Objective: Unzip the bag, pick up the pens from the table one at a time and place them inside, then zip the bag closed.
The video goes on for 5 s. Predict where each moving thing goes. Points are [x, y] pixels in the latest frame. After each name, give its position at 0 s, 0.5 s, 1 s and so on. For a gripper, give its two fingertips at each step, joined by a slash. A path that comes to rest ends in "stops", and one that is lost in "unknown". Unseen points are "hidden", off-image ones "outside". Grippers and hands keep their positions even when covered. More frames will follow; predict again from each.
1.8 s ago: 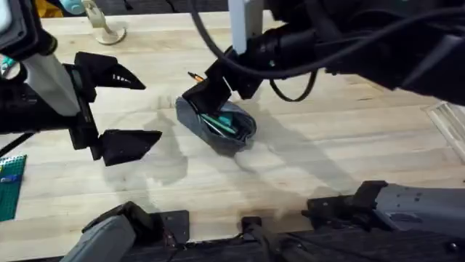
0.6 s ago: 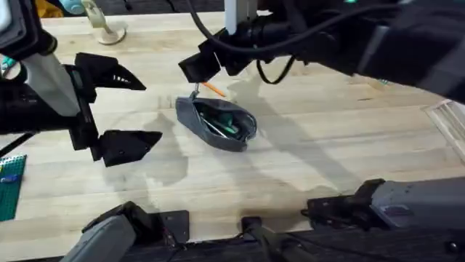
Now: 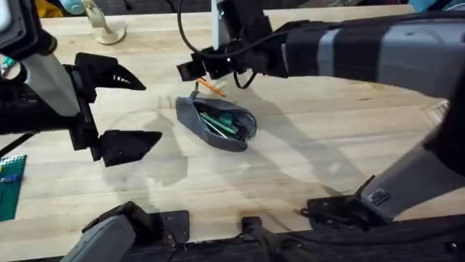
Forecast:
orange pen: [207, 84] [207, 84] [208, 86] [209, 88] [213, 87] [228, 77] [240, 74] [241, 97] [242, 120] [231, 133] [220, 130]
robot's right gripper: [186, 69]/[214, 60] [195, 82]/[221, 74] [202, 87]/[220, 78] [206, 87]/[207, 87] [214, 85]/[214, 85] [223, 62]/[223, 62] [245, 71]/[245, 71] [260, 87]/[260, 87] [255, 115]/[255, 115] [234, 134]/[234, 134] [216, 126]/[216, 126]

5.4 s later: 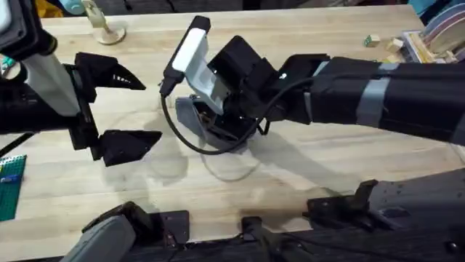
robot's left gripper: [145, 86]/[162, 127] [145, 86]/[162, 127] [145, 85]/[162, 126] [143, 79]/[159, 116] stops
robot's right gripper: [210, 121]/[211, 121] [205, 138]/[220, 108] [209, 129]/[229, 95] [195, 104]/[225, 72] [179, 88]/[216, 68] [175, 79]/[218, 80] [183, 71]/[225, 76] [186, 81]/[224, 78] [173, 99]/[207, 91] [179, 91]/[208, 92] [187, 93]/[197, 94]

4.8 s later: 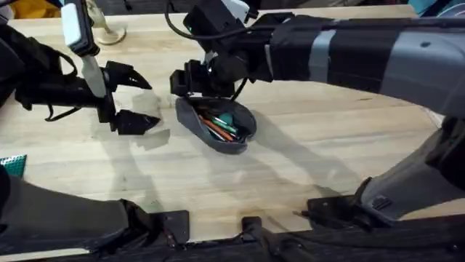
gray zippered pencil bag: [217, 124] [219, 122] [222, 119] [222, 122] [222, 125] [222, 127] [222, 127] [222, 127] [223, 127] stops
orange pen: [215, 128] [218, 127] [222, 125] [223, 128] [224, 130] [224, 132] [224, 131] [224, 130] hidden hidden hidden
robot's left gripper: [152, 86]/[161, 114] [152, 86]/[161, 114] [152, 86]/[161, 114] [152, 86]/[161, 114] [156, 77]/[167, 105] [179, 80]/[185, 110] [190, 90]/[193, 119] [202, 90]/[204, 115] [202, 98]/[202, 118] [202, 107]/[202, 108] [203, 108]/[203, 108]
robot's right gripper: [182, 92]/[203, 94] [192, 93]/[192, 93] [193, 81]/[193, 81] [195, 87]/[195, 86] [185, 98]/[185, 98] [187, 94]/[187, 94] [186, 92]/[186, 92] [186, 91]/[186, 91] [186, 91]/[186, 91] [187, 93]/[187, 93] [202, 98]/[202, 98]

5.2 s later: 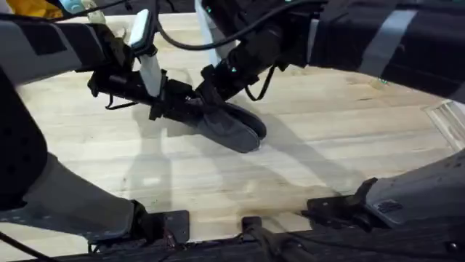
robot's left gripper: [204, 108]/[204, 108] [208, 108]/[208, 108] [204, 108]/[204, 108] [204, 108]/[204, 108] [204, 108]/[204, 108] [204, 108]/[204, 108] [204, 108]/[204, 108] [203, 95]/[204, 123] [184, 87]/[187, 115] [146, 71]/[154, 104] [146, 70]/[153, 105]
robot's right gripper: [208, 97]/[208, 97] [230, 99]/[230, 99] [278, 86]/[278, 86] [280, 76]/[287, 75] [260, 65]/[296, 56] [247, 64]/[285, 60] [245, 61]/[284, 64] [228, 72]/[266, 73] [221, 69]/[259, 78] [206, 82]/[243, 94] [202, 92]/[236, 104]

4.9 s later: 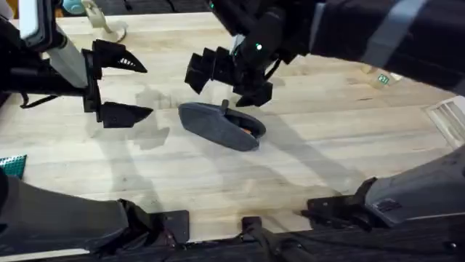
gray zippered pencil bag: [222, 127] [222, 127] [222, 127] [222, 129] [222, 124] [222, 124] [222, 124] [224, 125] [227, 116] stops
robot's left gripper: [146, 70]/[153, 105] [146, 70]/[153, 105] [146, 70]/[153, 105] [147, 70]/[153, 105] [147, 71]/[154, 106] [178, 78]/[178, 112] [197, 97]/[196, 111] [197, 104]/[197, 104] [200, 102]/[200, 102] stops
robot's right gripper: [202, 88]/[237, 101] [203, 98]/[231, 107] [205, 103]/[224, 109] [220, 112]/[220, 112] [224, 98]/[224, 98] [224, 98]/[224, 98] [224, 98]/[224, 98] [245, 104]/[245, 104] [276, 102]/[276, 102] [285, 112]/[285, 112] [282, 116]/[285, 118]

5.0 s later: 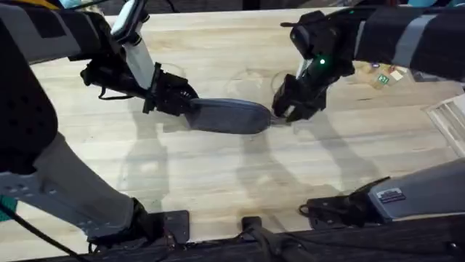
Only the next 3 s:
robot's left gripper: [201, 102]/[201, 102] [199, 101]/[199, 101] [199, 101]/[199, 101] [200, 85]/[198, 114] [198, 82]/[196, 111] [180, 50]/[181, 86] [149, 38]/[167, 73]
robot's right gripper: [282, 116]/[285, 118] [272, 84]/[304, 93] [277, 90]/[312, 87] stops

